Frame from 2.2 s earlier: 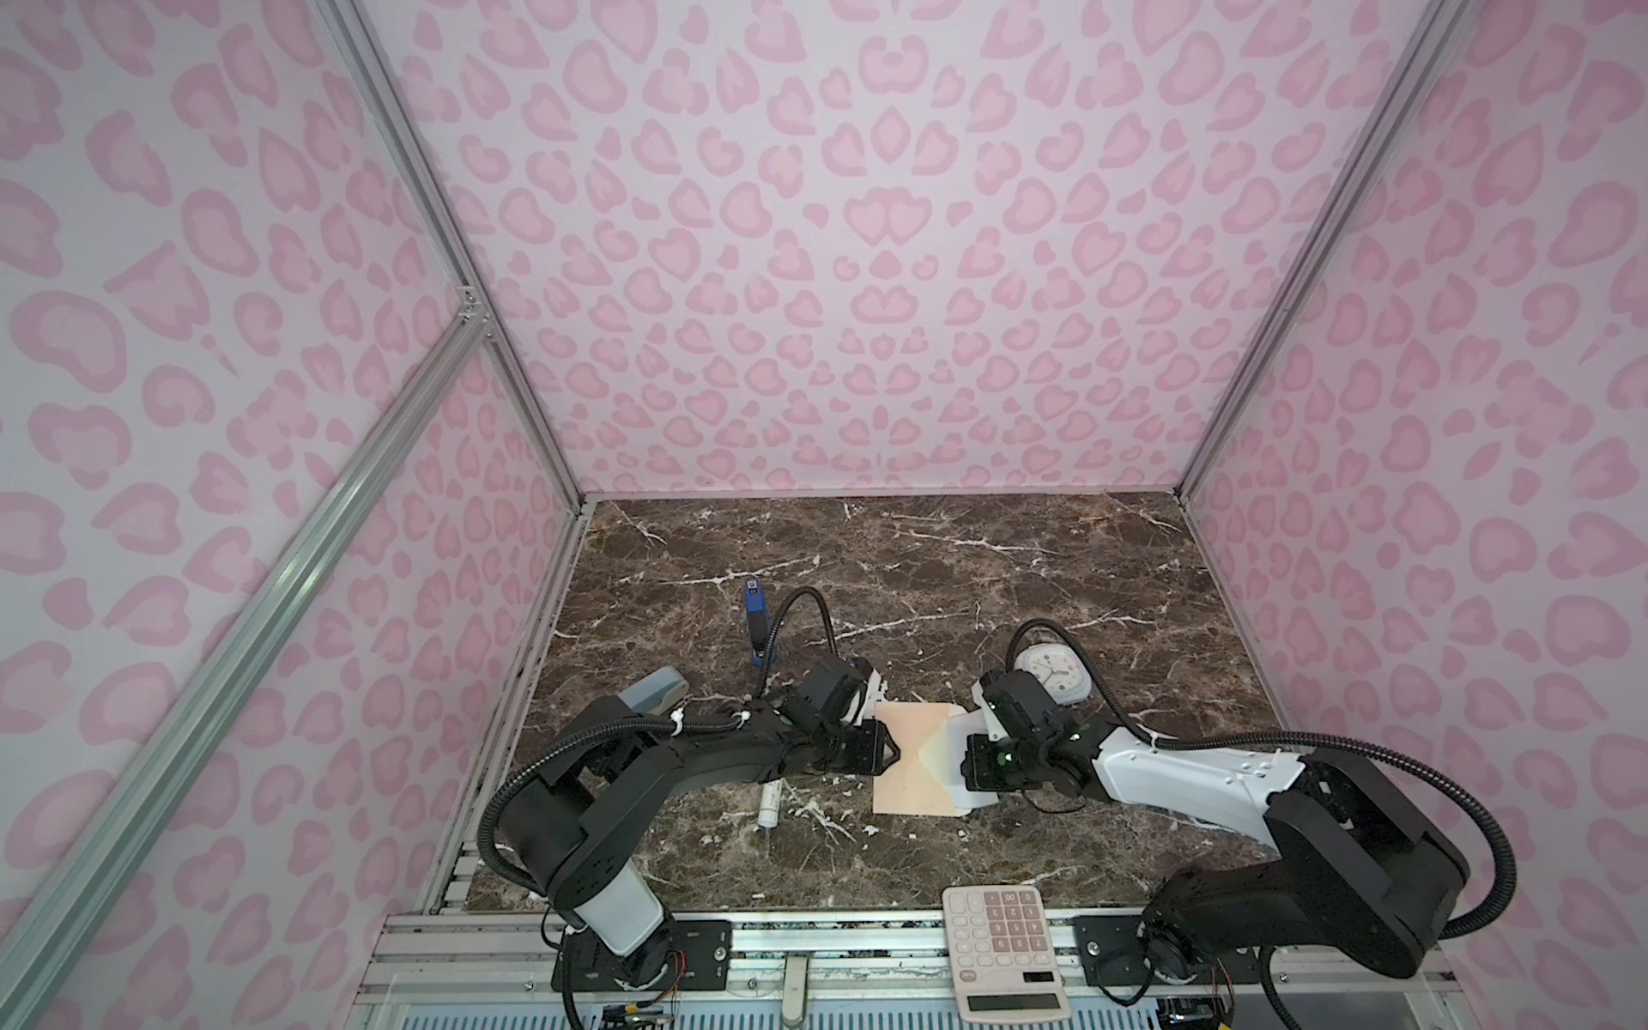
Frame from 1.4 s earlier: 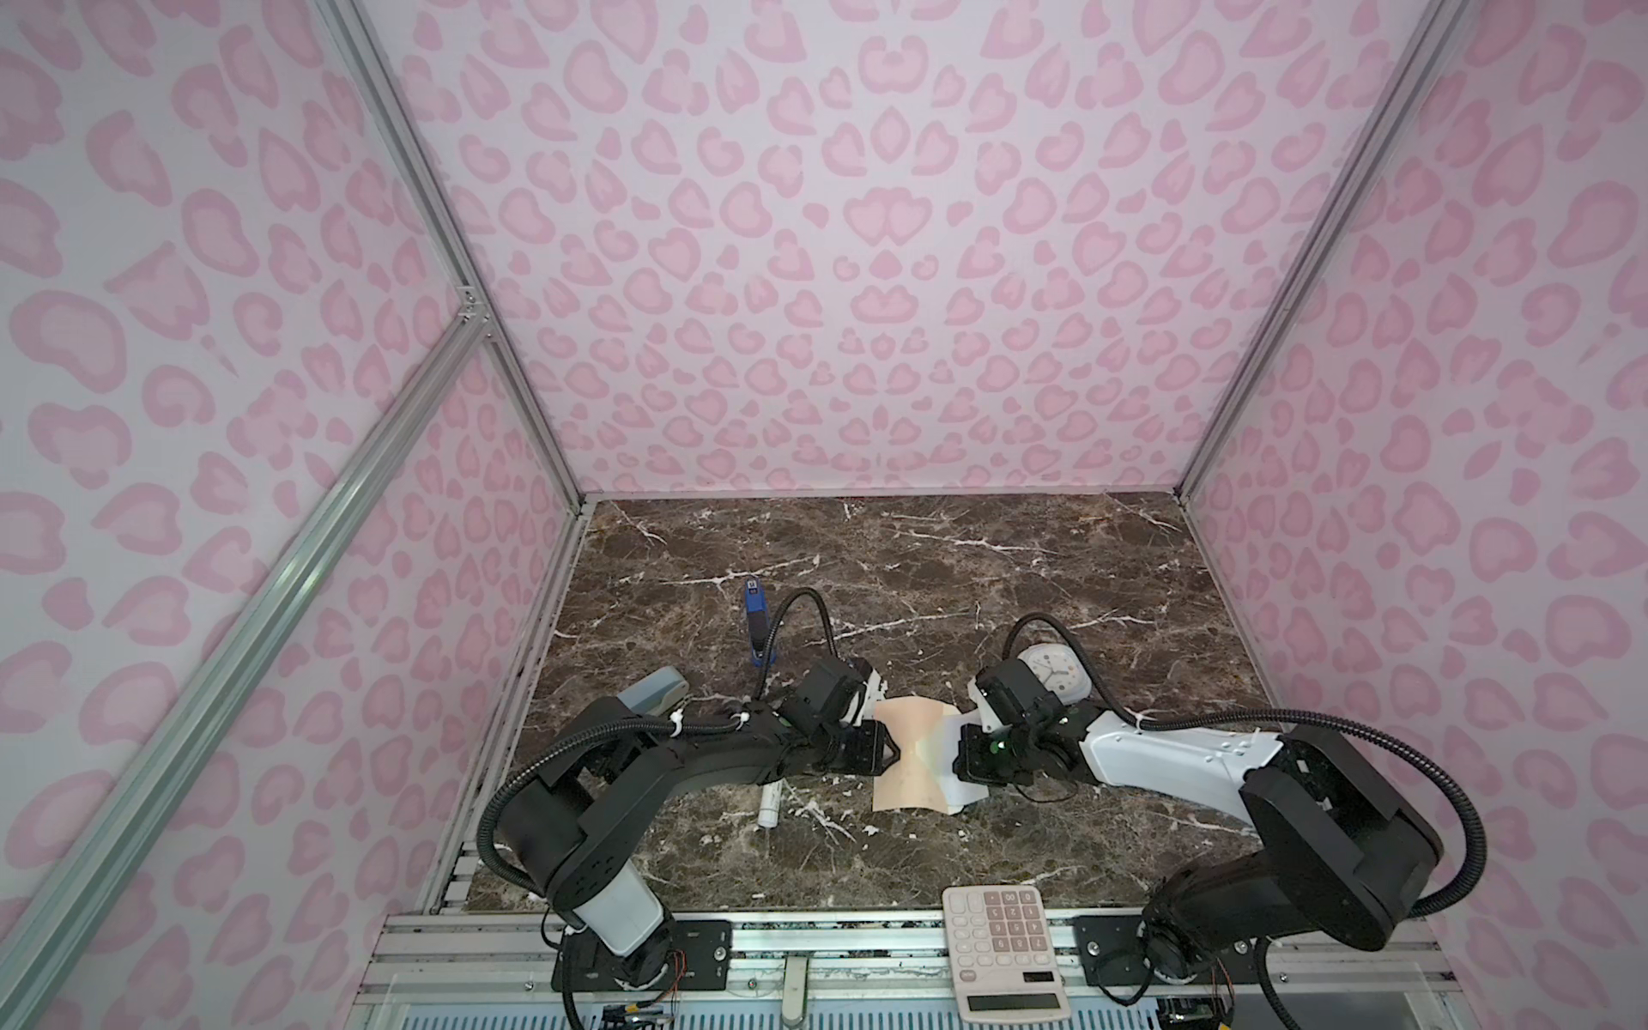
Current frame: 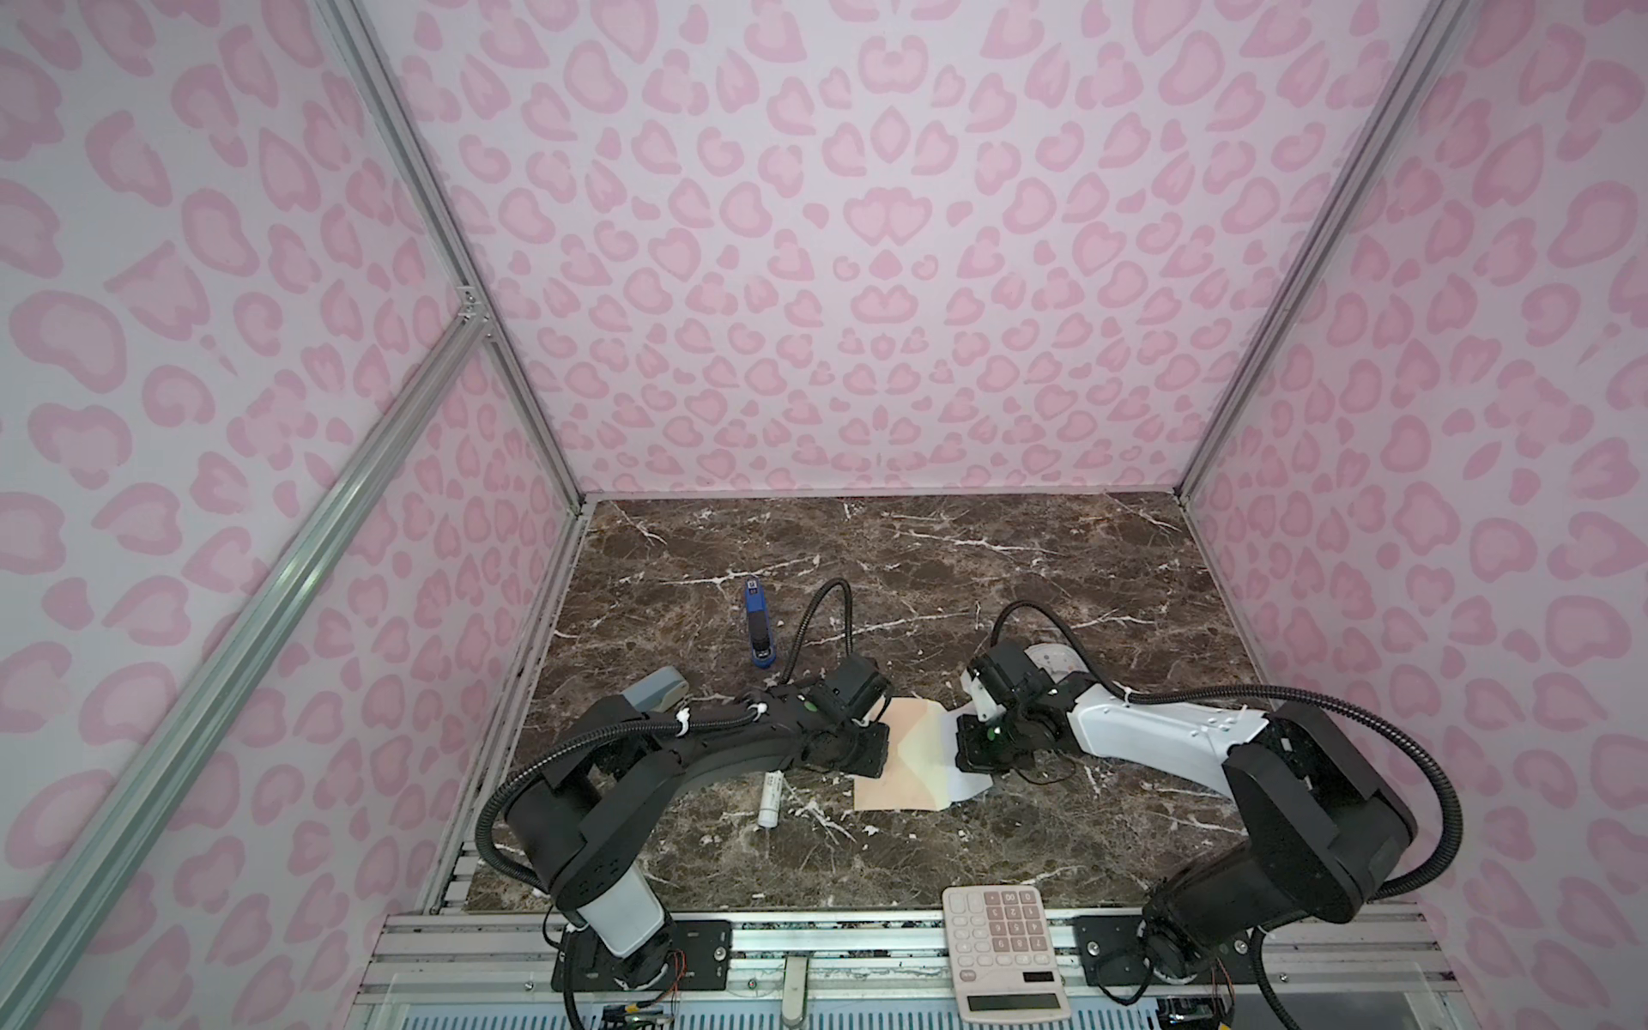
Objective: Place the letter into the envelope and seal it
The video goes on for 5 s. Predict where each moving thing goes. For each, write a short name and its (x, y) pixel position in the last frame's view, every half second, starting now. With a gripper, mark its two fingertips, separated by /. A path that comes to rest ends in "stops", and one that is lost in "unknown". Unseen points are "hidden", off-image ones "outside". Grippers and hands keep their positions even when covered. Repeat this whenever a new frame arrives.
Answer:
robot's right gripper: (958, 763)/(958, 763) (956, 765)/(957, 765) (949, 763)/(950, 763) (943, 759)/(944, 759) (936, 756)/(937, 756) (935, 760)/(936, 760) (929, 757)/(930, 757) (931, 760)/(933, 760) (920, 759)/(930, 759) (937, 753)/(954, 753) (951, 754)/(952, 754)

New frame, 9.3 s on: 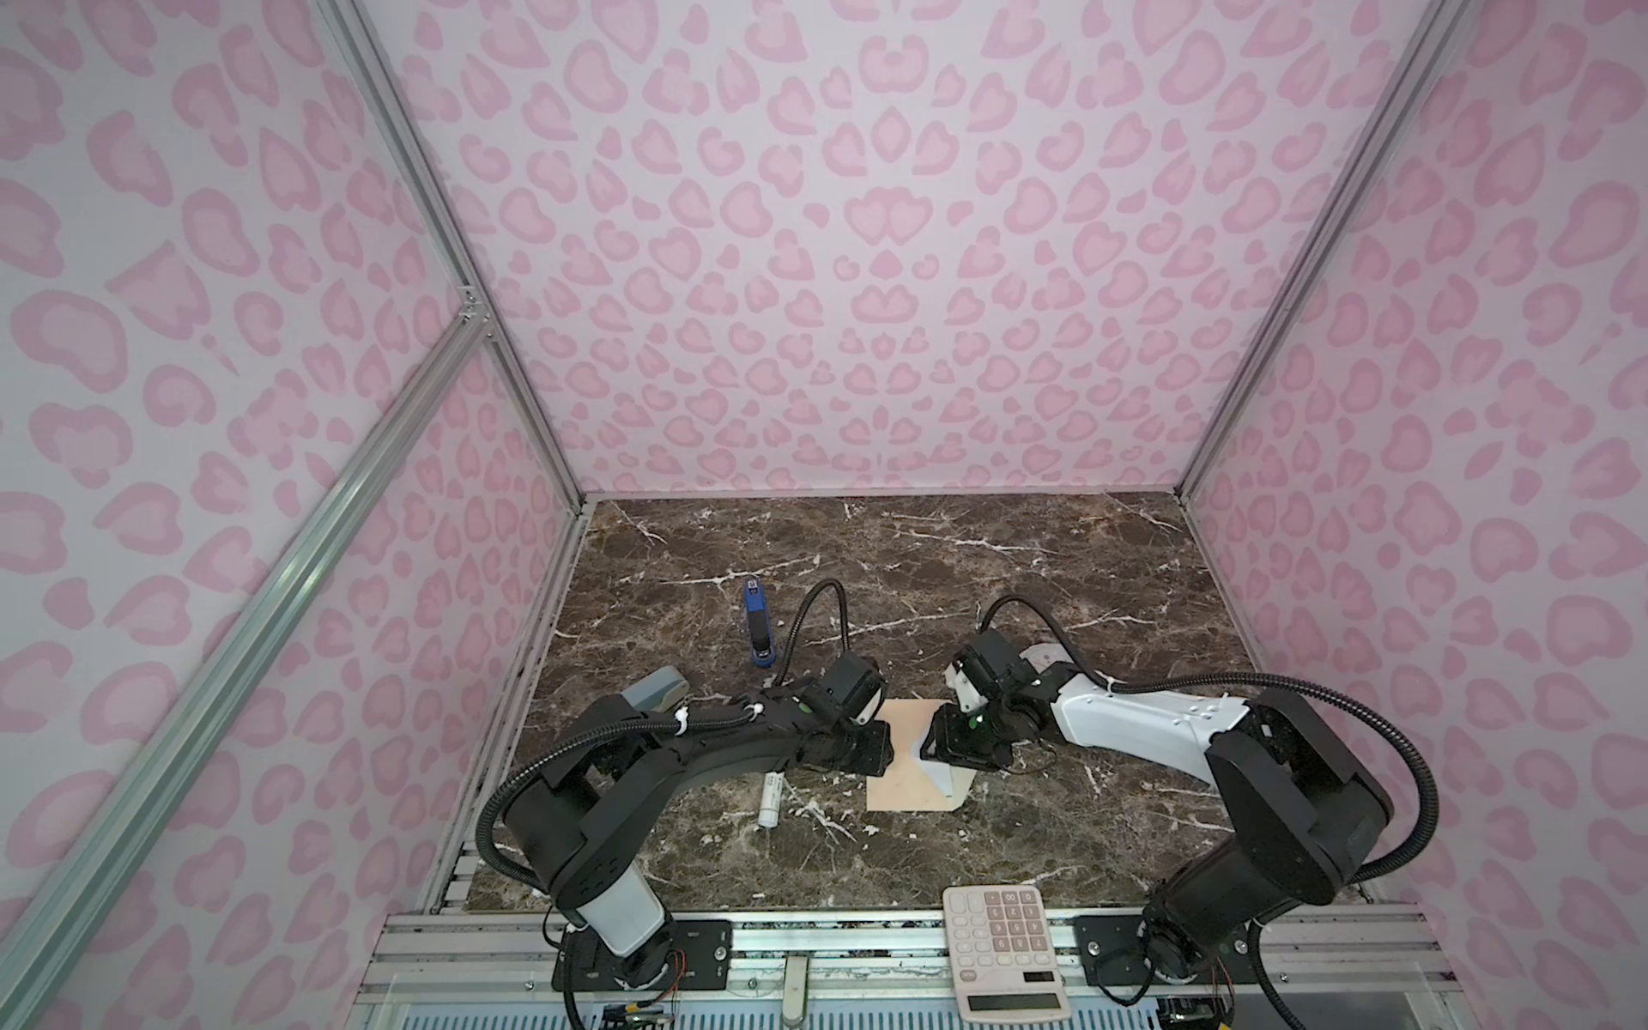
white glue stick: (770, 796) (770, 796) (770, 796) (770, 796) (770, 796) (770, 796) (770, 796) (770, 795) (774, 787) (801, 750) (860, 687)
clear glue stick cap: hidden hidden hidden (775, 767) (775, 767) hidden hidden hidden hidden hidden (868, 659)
robot's left gripper: (872, 755)/(894, 757) (875, 755)/(897, 757) (868, 760)/(892, 763) (856, 758)/(884, 761) (825, 720)/(861, 722) (745, 791)/(788, 787) (764, 793)/(795, 791) (768, 791)/(790, 791) (772, 792)/(789, 792) (806, 734)/(821, 735) (865, 681)/(879, 687)
robot's right gripper: (921, 756)/(947, 761) (914, 754)/(940, 760) (925, 738)/(957, 742) (944, 705)/(977, 709) (969, 705)/(999, 710) (962, 698)/(990, 703) (962, 698)/(988, 702) (961, 699)/(988, 703) (961, 699)/(988, 704) (957, 681)/(983, 686) (912, 637)/(938, 637)

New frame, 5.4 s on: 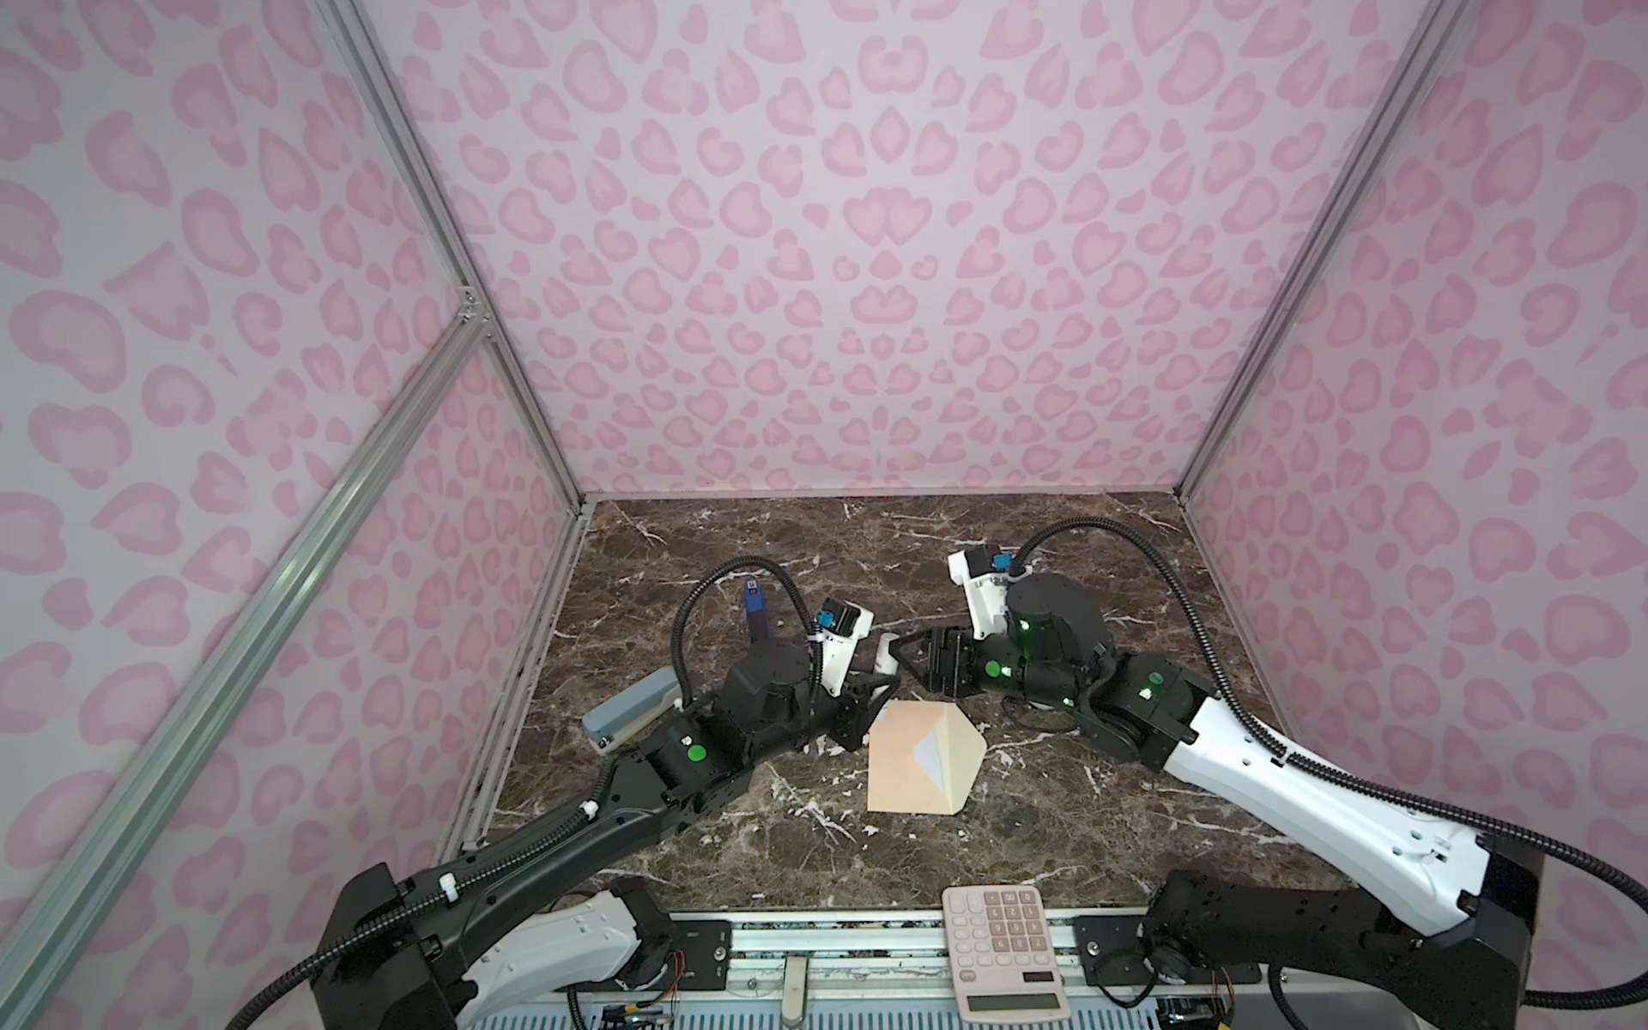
clear glue stick cap: (888, 646) (894, 651) (897, 651) (900, 651) (906, 651) (909, 649) (924, 605) (991, 597) (963, 633) stops
robot's right gripper: (891, 646)/(920, 643) (887, 643)/(914, 640) (886, 644)/(905, 643) (889, 646)/(901, 644) (896, 643)/(908, 641) (901, 638)/(914, 636) (917, 600)/(929, 598) (988, 595)/(1001, 595) (963, 625)/(976, 626) stops

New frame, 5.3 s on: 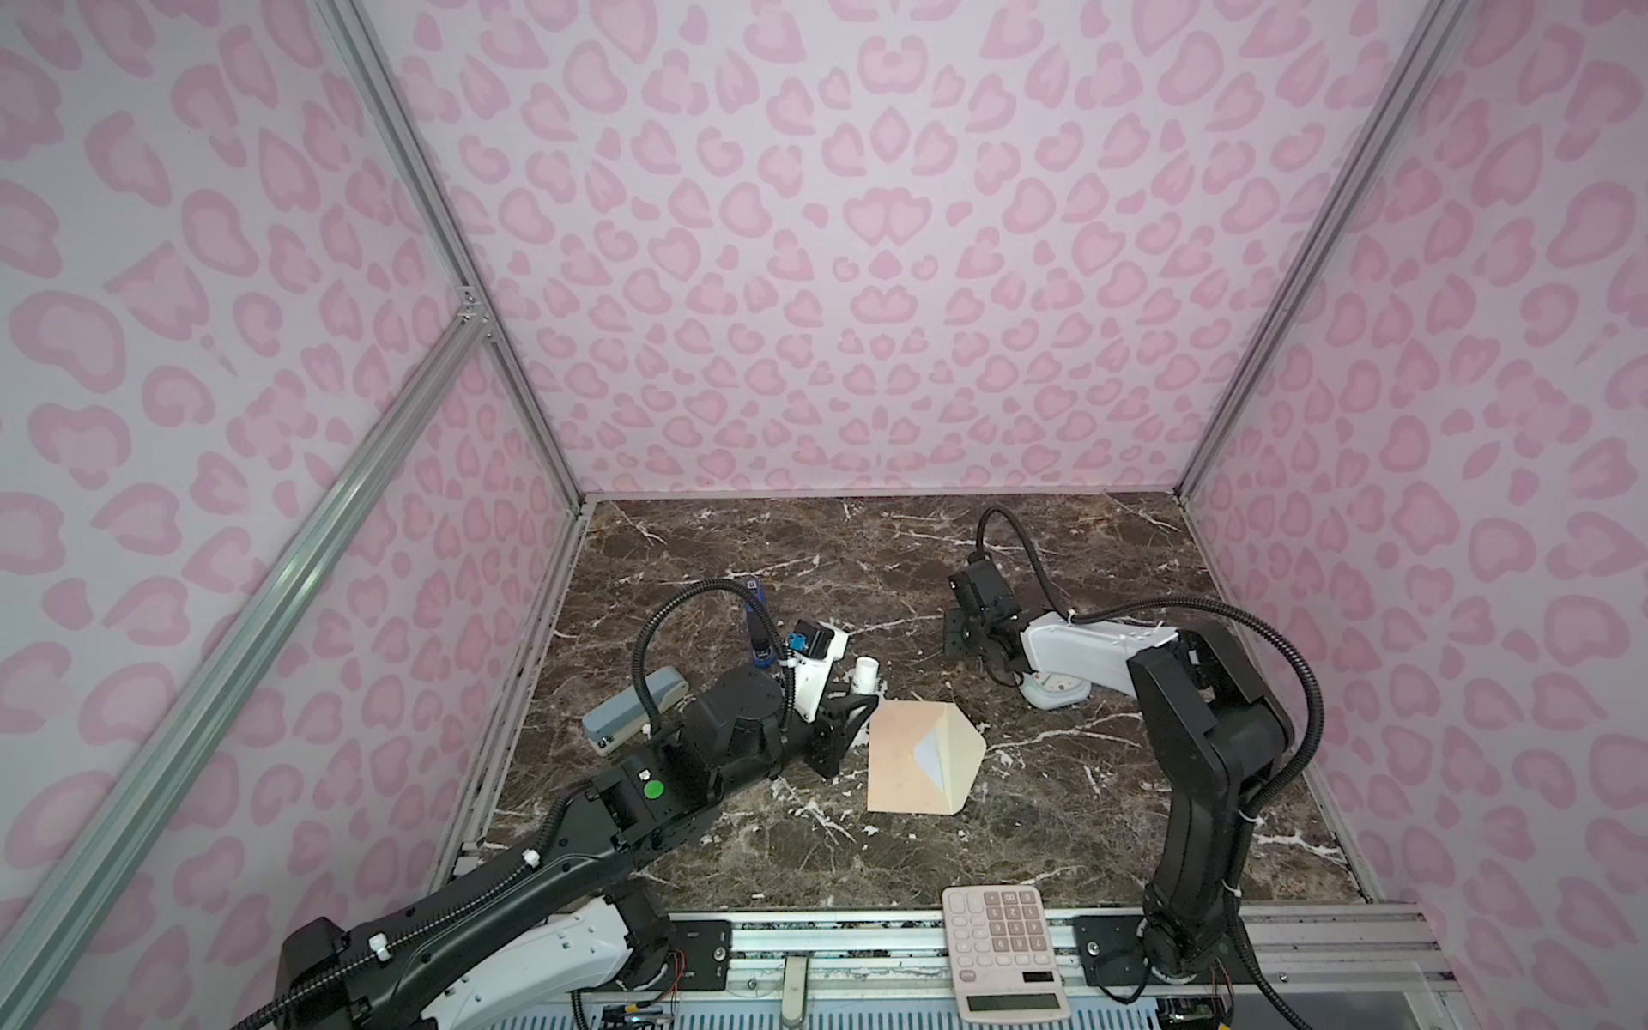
white glue stick: (860, 695) (855, 695) (879, 649) (901, 617) (917, 611) (924, 609) stops
robot's left gripper: (863, 690)/(877, 698) (859, 690)/(873, 699) (868, 644)/(882, 650) (892, 606)/(904, 613) (919, 604)/(930, 611) (927, 603)/(936, 609) (931, 611)/(939, 618) (934, 614)/(942, 622) (930, 601)/(943, 607) stops
robot's right gripper: (953, 629)/(975, 629) (953, 596)/(981, 597) (964, 623)/(990, 622) (963, 682)/(983, 677) (941, 696)/(957, 685) (931, 686)/(950, 673) (922, 672)/(938, 658) (927, 656)/(944, 644) (907, 653)/(935, 636) (914, 641)/(941, 627) (919, 634)/(930, 627)

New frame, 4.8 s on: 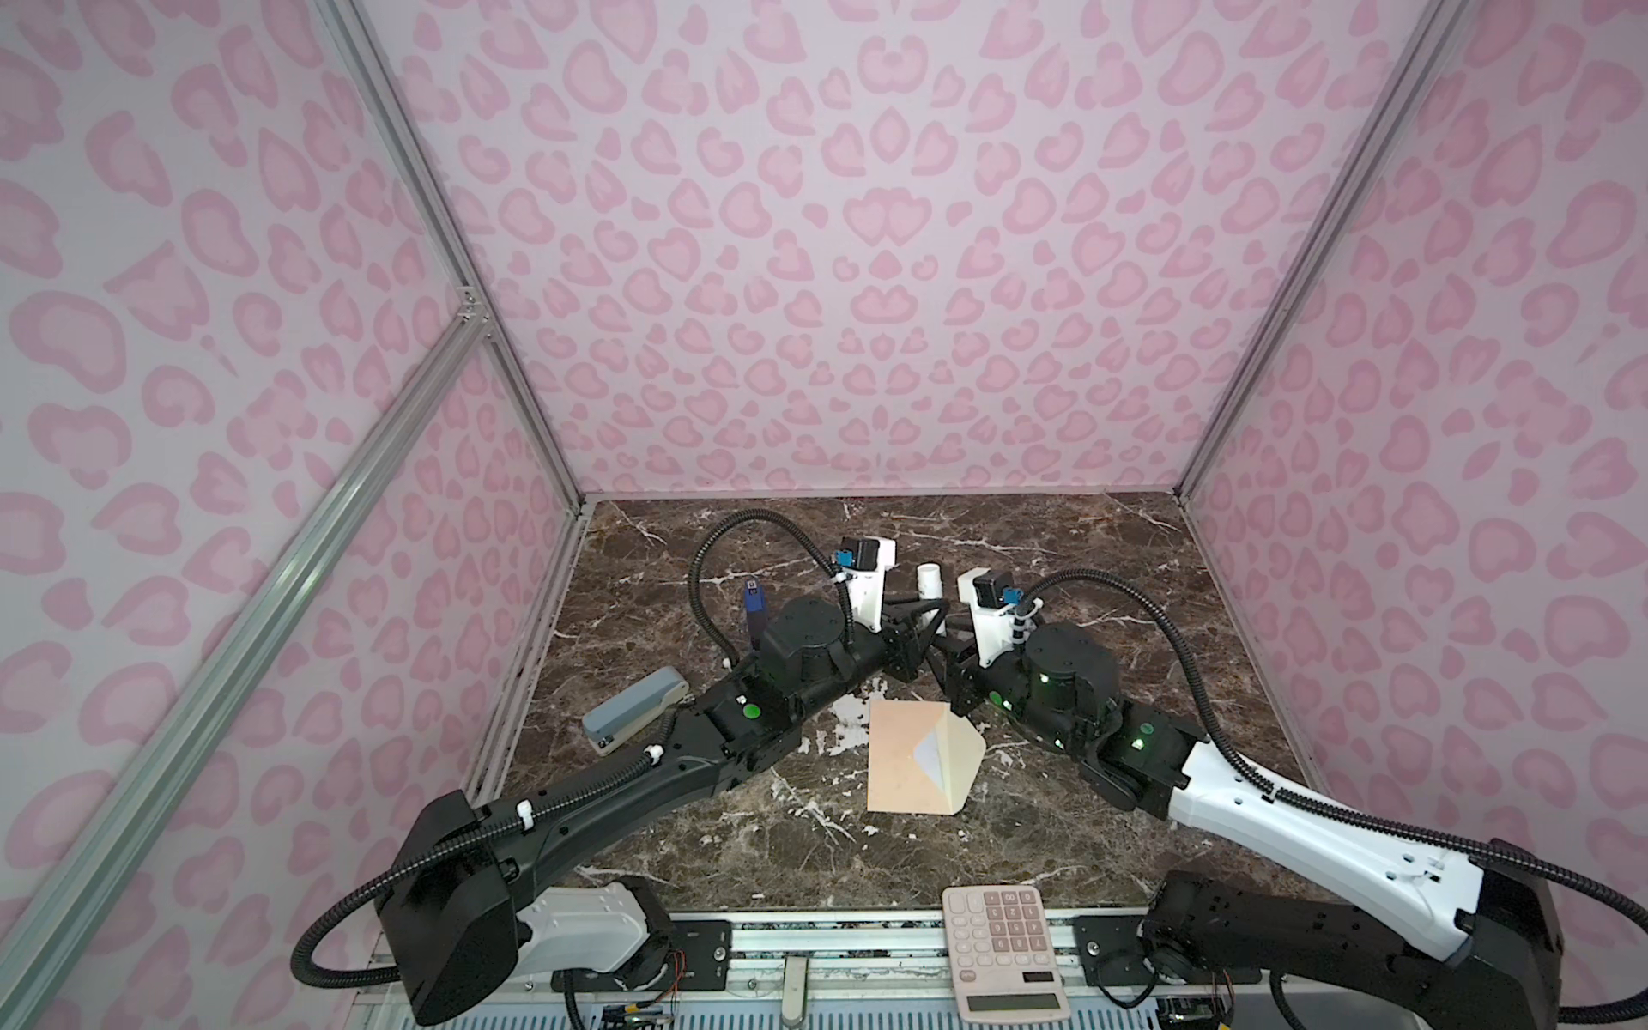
white glue stick: (932, 605) (929, 617) (927, 636) (911, 632) (894, 623) (873, 595) (879, 595) (882, 595) (889, 599) (904, 608) (914, 631)
robot's left gripper: (930, 596)/(943, 601) (929, 602)/(942, 608) (932, 636)/(939, 646) (927, 636)/(934, 646) (886, 613)/(898, 619) (868, 587)/(884, 588) (873, 589)/(889, 590) (878, 588)/(893, 589) (883, 588)/(898, 589) (903, 601)/(914, 607) (918, 631)/(924, 642)
robot's right gripper: (915, 635)/(933, 625) (918, 642)/(929, 634) (907, 673)/(914, 665) (904, 673)/(911, 664) (907, 664)/(937, 636) (882, 663)/(917, 637) (873, 638)/(909, 615) (879, 626)/(911, 607) (884, 621)/(900, 611) (896, 642)/(908, 632) (901, 671)/(908, 661)

